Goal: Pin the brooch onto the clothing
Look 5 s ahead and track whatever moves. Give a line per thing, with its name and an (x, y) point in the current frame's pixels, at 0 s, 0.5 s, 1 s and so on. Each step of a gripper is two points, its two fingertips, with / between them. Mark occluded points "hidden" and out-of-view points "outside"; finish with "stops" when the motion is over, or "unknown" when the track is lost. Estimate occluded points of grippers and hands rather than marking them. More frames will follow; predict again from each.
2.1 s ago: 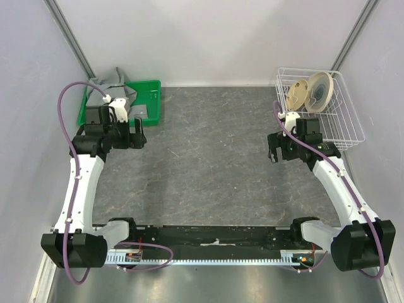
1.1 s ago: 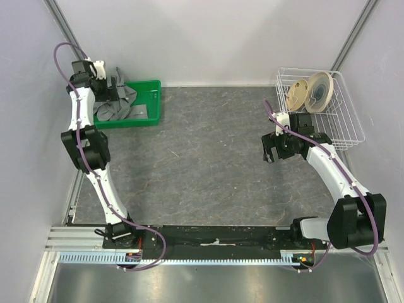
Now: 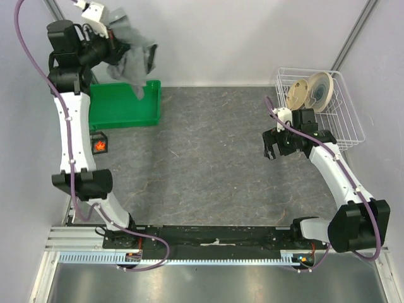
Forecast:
gray button-up shirt: (133, 54) (197, 139) (215, 163) (217, 162) (217, 160) (220, 152) (225, 156) (192, 173) stops
robot's left gripper: (130, 45)/(130, 45) (177, 113)/(186, 124) (168, 157)/(175, 170) (183, 168)/(190, 182) (184, 171)/(184, 171) (183, 157)/(183, 157) (189, 174)/(189, 174) (143, 156)/(149, 157) (168, 132)/(178, 142) (188, 120)/(193, 132) (196, 122)/(198, 129)
robot's right gripper: (265, 154)/(282, 147) (264, 156)/(281, 147) (263, 166)/(277, 156) (268, 172)/(284, 162) (274, 164)/(274, 164) (278, 132)/(278, 132) (263, 101)/(263, 101) (218, 143)/(229, 130) (243, 163)/(258, 156) (244, 169)/(258, 167) (243, 168)/(249, 168)

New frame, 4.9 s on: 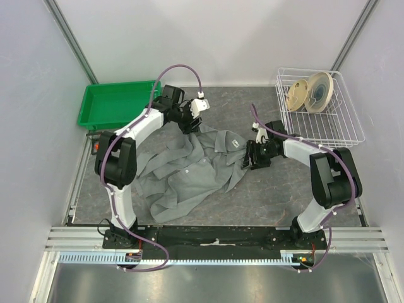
gray button-up shirt: (191, 172) (193, 166) (196, 149) (210, 116) (221, 153) (216, 173) (211, 185) (209, 189) (206, 182) (205, 177) (205, 177)
robot's left gripper: (195, 121)/(198, 130) (189, 114)/(189, 114) (162, 97)/(162, 97) (132, 86)/(132, 86) (102, 122)/(102, 122) (146, 92)/(146, 92) (140, 119)/(149, 121) (172, 155)/(177, 158) (166, 151)/(170, 153) (164, 141)/(171, 144) (165, 138)/(174, 142)
robot's right gripper: (242, 168)/(250, 168) (253, 155)/(253, 155) (268, 110)/(268, 110) (292, 63)/(292, 63) (358, 68)/(358, 68) (268, 69)/(268, 69) (243, 116)/(259, 106) (245, 163)/(256, 154) (239, 159)/(250, 151) (242, 157)/(252, 146) (249, 222)/(243, 205)

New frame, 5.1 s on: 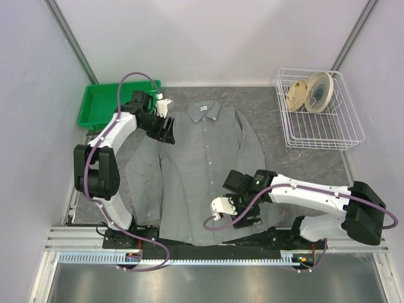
gray button-up shirt: (205, 177) (205, 177) (205, 177) (205, 176) (209, 173) stops
robot's left gripper: (165, 139)/(174, 143) (165, 143)/(174, 146) (165, 144)/(174, 147) (166, 144)/(174, 146) (168, 143)/(175, 146) (167, 147)/(174, 149) stops
robot's right gripper: (249, 226)/(242, 208) (245, 232)/(238, 214) (240, 215)/(240, 215) (259, 141)/(259, 141) (347, 109)/(347, 109) (359, 116)/(359, 116) (366, 136)/(387, 134) (338, 118)/(357, 114) (306, 127)/(322, 125) (305, 137)/(321, 135) (312, 134)/(312, 134)

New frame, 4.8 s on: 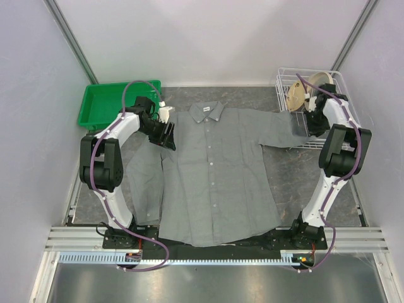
robot's left gripper: (168, 147)/(175, 149) (168, 147)/(175, 149) (167, 145)/(175, 148) (165, 144)/(173, 146) (165, 145)/(172, 147) (147, 139)/(157, 142) (147, 200)/(149, 217) (150, 204)/(150, 215) (135, 143)/(135, 143) (91, 145)/(91, 145) (88, 166)/(88, 166)
robot's right gripper: (312, 138)/(312, 138) (319, 112)/(319, 112) (314, 110)/(314, 110) (338, 138)/(353, 144) (327, 143)/(351, 143) (291, 156)/(306, 149) (262, 162)/(273, 152) (261, 163)/(273, 152) (261, 156)/(273, 146) stops

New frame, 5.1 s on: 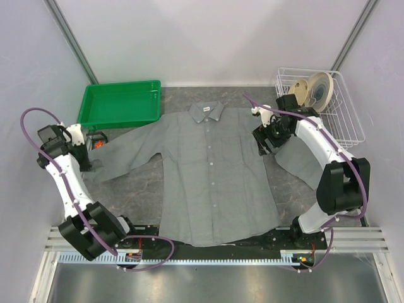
robot's left gripper: (88, 168)/(88, 168) (80, 180)/(83, 180) (75, 159)/(91, 156) (97, 146)/(110, 144) (94, 144)/(107, 142) (93, 144)/(107, 142) (96, 147)/(108, 145) (99, 145)/(108, 144) (99, 147)/(108, 145) (97, 144)/(105, 142) (114, 143)/(123, 143)
robot's right gripper: (260, 154)/(272, 144) (259, 149)/(271, 139) (256, 140)/(268, 130) (251, 134)/(263, 125) (251, 133)/(263, 124) (251, 134)/(263, 125) (252, 135)/(264, 126) (252, 135)/(264, 126) (252, 134)/(264, 125) (252, 134)/(264, 125) (248, 130)/(260, 120)

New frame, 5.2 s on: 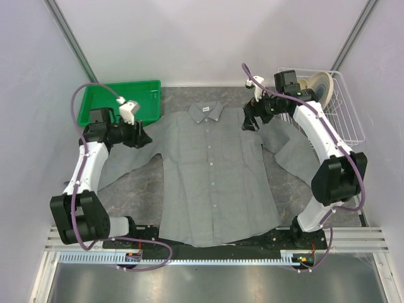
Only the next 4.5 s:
orange leaf brooch: hidden (196, 158) (196, 166) (195, 174) (194, 174) (197, 162) (199, 156) stops
robot's left gripper: (144, 137)/(151, 140) (195, 154)/(194, 162) (199, 166)/(195, 176) (198, 171)/(194, 181) (194, 166)/(190, 183) (183, 156)/(186, 170) (187, 154)/(189, 163) (189, 155)/(192, 163) (191, 156)/(193, 160) (194, 158)/(194, 158)
robot's right gripper: (242, 128)/(253, 116) (219, 157)/(218, 133) (201, 179)/(197, 164) (195, 176)/(194, 172) (197, 171)/(197, 171) (204, 143)/(204, 143) (202, 151)/(202, 151) (201, 153)/(201, 153) (200, 154)/(200, 154) (199, 159)/(200, 150)

